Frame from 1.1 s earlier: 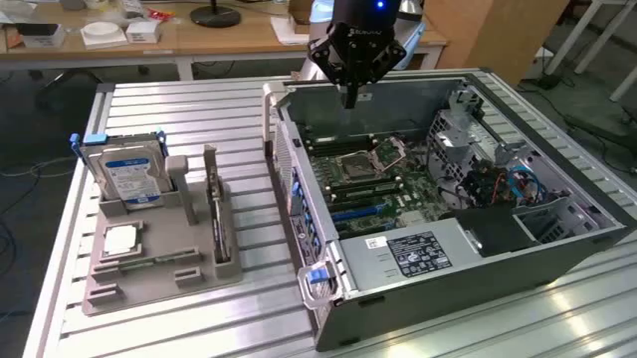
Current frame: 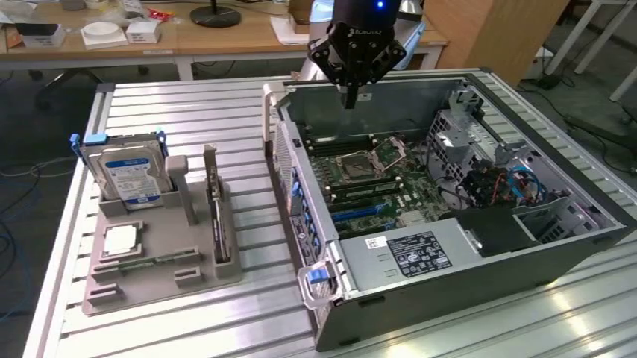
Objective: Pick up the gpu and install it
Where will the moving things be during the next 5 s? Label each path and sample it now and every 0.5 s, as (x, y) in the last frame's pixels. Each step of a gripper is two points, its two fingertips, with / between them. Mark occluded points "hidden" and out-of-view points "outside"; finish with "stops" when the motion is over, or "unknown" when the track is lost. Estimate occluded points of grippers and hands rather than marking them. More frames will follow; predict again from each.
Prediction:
gripper: (346, 108)/(346, 108) (343, 108)/(343, 108) (340, 109)/(339, 109) (336, 109)/(336, 109) (333, 109)/(333, 109) (330, 109)/(330, 109) (329, 110)/(329, 110) (327, 110)/(327, 110) (325, 110)/(325, 110) stops

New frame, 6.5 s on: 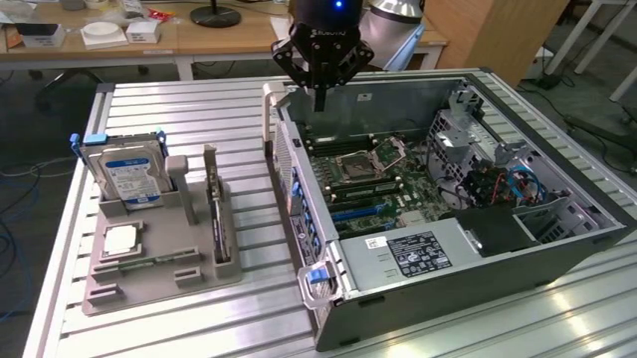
gripper: (316, 111)/(316, 111) (314, 111)/(314, 111) (313, 112)/(313, 112) (312, 112)/(312, 112) (310, 112)/(310, 112) (309, 112)/(309, 112) (308, 112)/(307, 112) (306, 112)/(306, 112) stops

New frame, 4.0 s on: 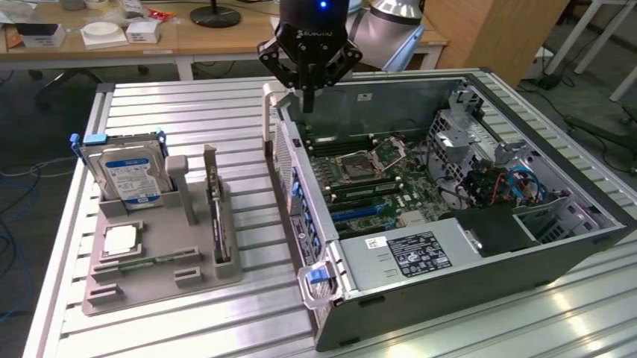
gripper: (305, 113)/(305, 113) (304, 113)/(303, 113) (302, 113)/(302, 113) (301, 113)/(301, 113) (298, 113)/(298, 113) (295, 114)/(295, 114) (291, 114)/(291, 114) (289, 115)/(289, 115) (285, 115)/(285, 115) stops

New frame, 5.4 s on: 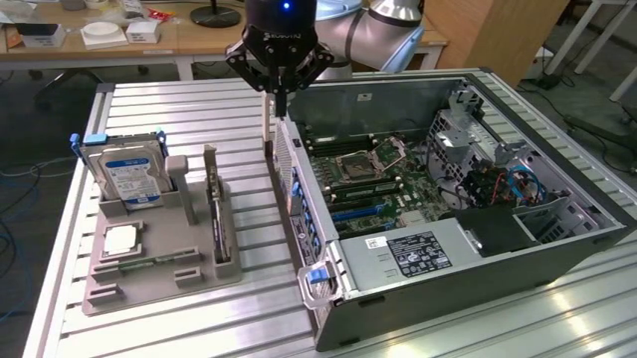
gripper: (278, 117)/(278, 117) (272, 118)/(272, 118) (264, 120)/(264, 120) (255, 122)/(255, 122) (247, 124)/(247, 124) (240, 126)/(240, 126) (234, 127)/(234, 127) (229, 129)/(228, 129) (221, 132)/(221, 132) (213, 135)/(213, 135) (207, 137)/(207, 137)

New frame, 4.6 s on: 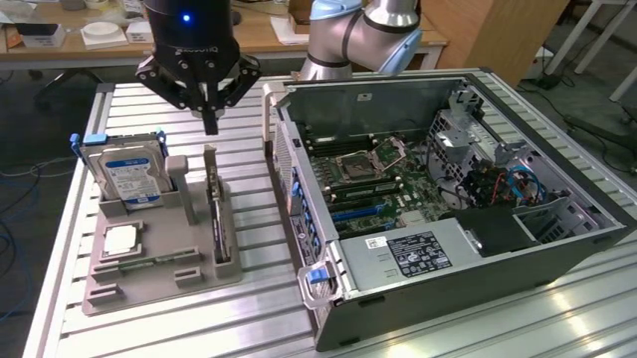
gripper: (212, 135)/(212, 135) (206, 137)/(206, 137) (201, 138)/(201, 138) (200, 138)/(200, 138) (200, 138)/(200, 138) (200, 138)/(200, 138) (208, 138)/(193, 139) (213, 137)/(187, 139) (215, 138)/(184, 142) (215, 141)/(184, 146) (216, 147)/(186, 151)

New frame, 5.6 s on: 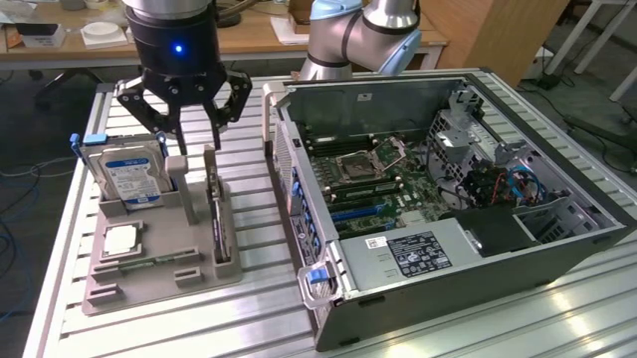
gripper: (216, 150)/(186, 155) (217, 155)/(187, 160) (217, 159)/(188, 163) (218, 161)/(189, 166) (218, 164)/(189, 168) (218, 166)/(190, 171) (219, 171)/(191, 175) (220, 175)/(192, 180) (220, 179)/(193, 184) (221, 182)/(194, 187) (221, 185)/(194, 190)

